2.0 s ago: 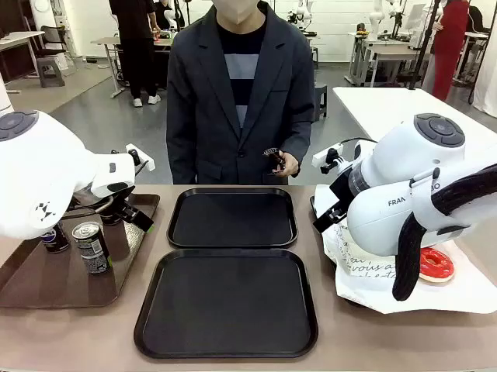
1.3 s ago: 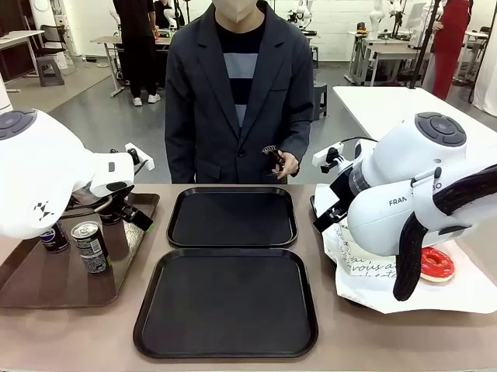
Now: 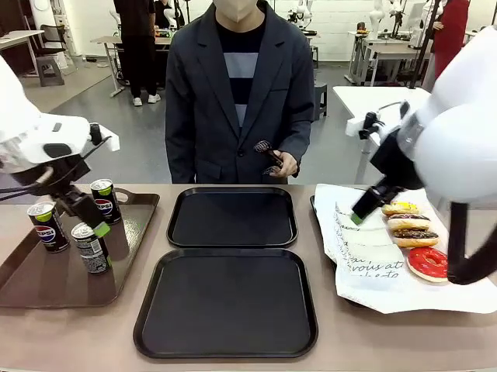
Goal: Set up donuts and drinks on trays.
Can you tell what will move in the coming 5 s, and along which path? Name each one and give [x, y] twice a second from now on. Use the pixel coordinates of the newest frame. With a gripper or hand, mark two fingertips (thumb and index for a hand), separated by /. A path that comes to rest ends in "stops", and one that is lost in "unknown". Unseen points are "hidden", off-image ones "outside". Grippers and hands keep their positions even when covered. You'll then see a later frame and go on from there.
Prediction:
yellow iced donut: [400, 210] [400, 210] [400, 210] [400, 210] [400, 210] [400, 210] [400, 210] [400, 210] [396, 200] [392, 171] [367, 156]
white paper donut holder: [359, 214] [359, 214] [359, 214] [359, 214] [359, 214] [359, 214] [359, 214] [359, 214] [359, 214] [359, 214] [338, 209]
metal tongs: [274, 159] [272, 160] [272, 161] [272, 161] [273, 161] [327, 157] [406, 156] [433, 176] [427, 168] [405, 159] [373, 157]
hand on the left: outside outside outside outside outside outside outside outside outside [274, 167]/[276, 172] [289, 179]/[292, 189]
hand on the right: [275, 153]/[271, 173] [273, 156]/[272, 174] [273, 157]/[272, 175] [273, 157]/[273, 176] [274, 157]/[274, 176] [328, 150]/[336, 166] [408, 143]/[417, 157] [429, 167]/[436, 185] [426, 158]/[433, 172] [400, 154]/[407, 168] [370, 152]/[375, 165]
robot's left gripper: [106, 231]/[81, 212] [97, 236]/[72, 217] [81, 203]/[65, 213] [13, 172]/[17, 205] outside outside stops
robot's right gripper: [381, 200]/[352, 218] [407, 221]/[378, 240] [431, 228]/[409, 215] outside outside outside stops

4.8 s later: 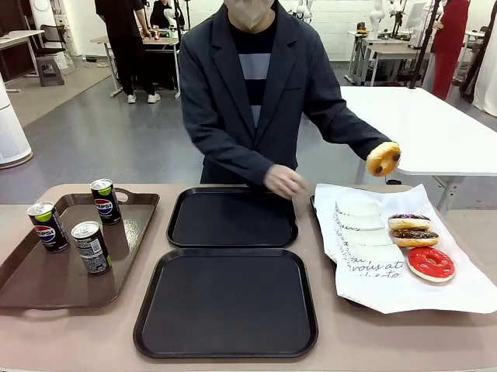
yellow iced donut: [383, 159] [343, 153] [303, 147] [259, 149] [228, 161] [227, 164] [233, 173] [257, 208] [263, 217] stops
white paper donut holder: [359, 214] [306, 201] [252, 188] [221, 179] [224, 176] [225, 174] [234, 184] [260, 217] [265, 225] stops
metal tongs: [386, 158] [354, 155] [322, 152] [289, 152] [267, 155] [266, 152] [293, 150] [304, 150] [298, 148] [288, 145] [278, 142]
hand on the left: [303, 182]/[308, 191] [267, 175]/[269, 186] [231, 168]/[230, 181] [210, 162]/[208, 176] [211, 160]/[210, 172] [211, 159]/[211, 171] [217, 169]/[219, 181] [240, 203]/[246, 216] outside outside outside
hand on the right: [381, 153]/[387, 166] [353, 152]/[357, 165] [326, 151]/[328, 164] [296, 152]/[296, 163] [273, 153]/[273, 161] [274, 150]/[274, 160] [289, 149]/[291, 162] [296, 146]/[299, 161] [290, 145]/[292, 160] [280, 144]/[283, 160] [271, 144]/[273, 159]
robot's left gripper: outside outside [7, 160]/outside [68, 207]/[26, 210] [100, 224]/[60, 222] [99, 222]/[58, 221] [98, 223]/[57, 222] [100, 240]/[60, 239] [109, 240]/[69, 240] [101, 243]/[91, 244] [98, 244]/[94, 244]

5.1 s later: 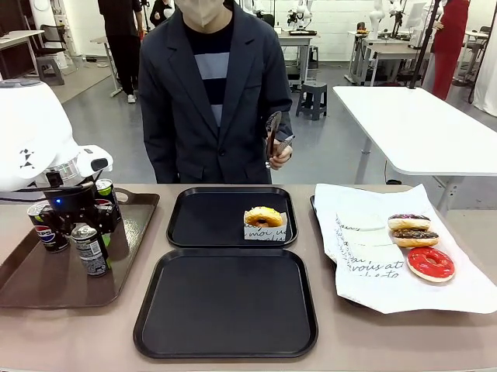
pale donut with dark icing: [408, 223] [408, 223] [408, 223] [408, 223] [408, 223] [408, 217] [402, 198] [381, 167] [362, 144] [320, 127] [250, 136]
white paper donut holder: [361, 229] [361, 229] [361, 229] [361, 229] [361, 229] [361, 229] [361, 229] [361, 229] [347, 214] [269, 177] [228, 165]
black Pepsi can: [91, 250] [72, 217] [65, 206] [84, 199] [144, 192] [182, 189] [179, 189] [153, 183] [130, 184] [120, 190] [137, 190]
metal tongs: [276, 142] [277, 142] [303, 146] [357, 157] [417, 176] [446, 182] [432, 170] [390, 161] [363, 153] [335, 143] [282, 142]
hand on the left: outside outside outside outside outside outside outside outside [325, 194]/[332, 205] [254, 160]/[255, 175] [214, 149]/[214, 161]
hand on the right: [269, 143]/[271, 159] [269, 143]/[270, 160] [305, 147]/[307, 163] [363, 152]/[373, 165] [417, 169]/[428, 184] [444, 173]/[455, 190] [433, 157]/[442, 173] [386, 157]/[392, 169] [356, 157]/[360, 166] [334, 147]/[337, 158] [286, 142]/[288, 150]
robot's left gripper: [100, 244]/[90, 244] [93, 217]/[66, 217] [80, 195]/[51, 195] [100, 192]/[72, 191] [175, 183]/[152, 180] [196, 186]/[174, 183] [202, 187]/[180, 185] [207, 189]/[187, 187] [128, 180]/[106, 179] [137, 183]/[114, 182] [152, 186]/[130, 185]

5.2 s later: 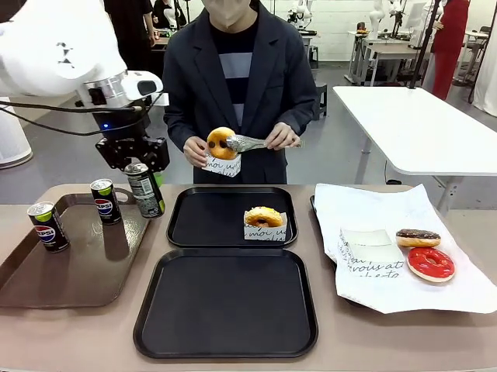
pale donut with dark icing: [223, 143] [233, 161] [247, 176] [258, 188] [265, 195] stops
white paper donut holder: [221, 163] [233, 172] [247, 185] [258, 195] [265, 202] stops
black Pepsi can: [144, 191] [172, 192] [176, 195] [165, 195] [165, 198] [180, 203] [195, 209] stops
metal tongs: [262, 143] [284, 141] [301, 139] [302, 137] [299, 136] [293, 135] [287, 133] [297, 137] [308, 140] [318, 142] [323, 140]
hand on the left: [208, 146]/[207, 157] [218, 160]/[219, 170] outside outside outside outside outside outside outside [229, 148]/[227, 156] [281, 136]/[281, 143]
hand on the right: [267, 141]/[269, 148] [281, 139]/[283, 152] [292, 137]/[294, 154] [292, 136]/[294, 154] [290, 135]/[292, 153] [283, 134]/[287, 151] [277, 133]/[282, 149] [287, 135]/[292, 151] [298, 138]/[303, 154] [307, 140]/[312, 155] [313, 138]/[317, 153]
robot's left gripper: [161, 185]/[140, 183] [189, 185]/[168, 184] [163, 184]/[142, 181] [139, 191]/[118, 187] [188, 192]/[168, 189] [208, 203]/[189, 200] [211, 205]/[184, 201] [214, 200]/[182, 196] [204, 188]/[169, 183] [198, 190]/[162, 185] [185, 182]/[148, 180]

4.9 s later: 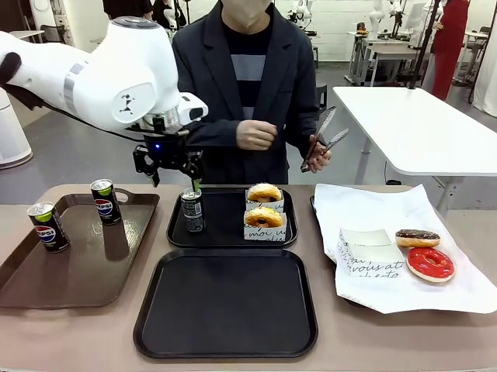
chocolate sprinkle donut: [418, 238] [418, 238] [418, 238] [418, 238] [417, 238] [417, 238] [414, 237] [405, 228] [395, 219] [295, 145] [243, 123]
white paper donut holder: [367, 245] [362, 237] [358, 229] [282, 164] [259, 161] [236, 157] [218, 155] [222, 157] [225, 160] [228, 151] [228, 146]
metal tongs: [322, 140] [329, 141] [336, 142] [330, 146] [359, 169] [388, 192] [410, 210] [404, 204] [398, 198] [322, 141] [283, 121]
hand on the left: [276, 128]/[276, 134] [304, 166]/[304, 177] [332, 205]/[331, 221] [263, 151]/[266, 166] [242, 147]/[244, 162] [222, 143]/[221, 158] [206, 141]/[203, 156] [208, 143]/[207, 158] [211, 145]/[210, 160] [213, 137]/[214, 149] [212, 132]/[212, 143]
hand on the right: [311, 138]/[316, 153] [318, 139]/[322, 153] [324, 139]/[329, 153] [320, 143]/[322, 157] [348, 162]/[355, 173] [377, 181]/[388, 188] [398, 196]/[413, 200] [392, 191]/[407, 194] [387, 187]/[400, 189] [325, 136]/[329, 145] [289, 120]/[291, 130]
robot's left gripper: [194, 188]/[158, 184] [119, 154]/[78, 159] [73, 164]/[30, 168] [60, 180]/[17, 180] [61, 180]/[18, 181] [62, 181]/[20, 182] [54, 192]/[14, 194] [59, 210]/[20, 211] [62, 216]/[24, 217] [66, 217]/[29, 219] [62, 221]/[35, 222]

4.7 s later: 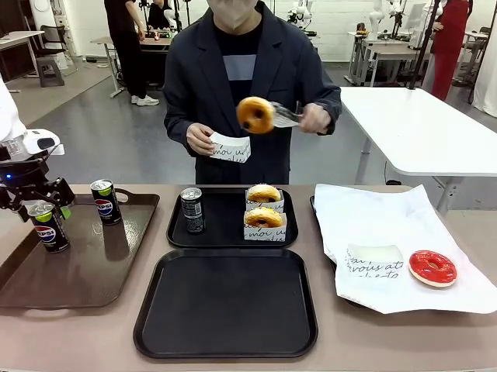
chocolate sprinkle donut: [256, 115] [235, 128] [221, 135] [225, 141] [246, 205] [263, 294] [266, 314] [266, 318] stops
white paper donut holder: [229, 147] [227, 146] [225, 145] [230, 153] [250, 220] [268, 306] [268, 322] stops
black Pepsi can: [48, 227] [46, 228] [42, 226] [32, 209] [20, 190] [17, 191] [18, 191] [42, 199] [90, 227] [125, 252] [125, 252]
metal tongs: [292, 119] [276, 123] [280, 130] [302, 139] [309, 145] [312, 148] [308, 149] [297, 147] [280, 140] [276, 139] [289, 145]
hand on the left: [214, 134]/[215, 145] [211, 131]/[211, 143] [207, 128]/[207, 140] [208, 137]/[211, 150] [225, 199]/[228, 219] [239, 248]/[239, 271] [230, 192]/[232, 206] [186, 148]/[186, 153] outside outside outside
hand on the right: [300, 116]/[301, 128] [282, 122]/[285, 131] [278, 132]/[279, 140] [293, 142]/[290, 154] [302, 142]/[302, 158] [305, 142]/[308, 159] [302, 144]/[303, 161] [292, 144]/[291, 160] [276, 141]/[272, 155] [273, 139]/[269, 154] [283, 141]/[283, 158]
robot's left gripper: [66, 218]/[30, 220] [60, 221]/[37, 223] [48, 224]/[42, 225] [50, 204]/[25, 205] [33, 180]/[6, 180] [33, 182]/[7, 181] [33, 182]/[7, 181] [57, 190]/[33, 188] [107, 226]/[87, 219] [140, 248]/[122, 238] [140, 249]/[122, 239]

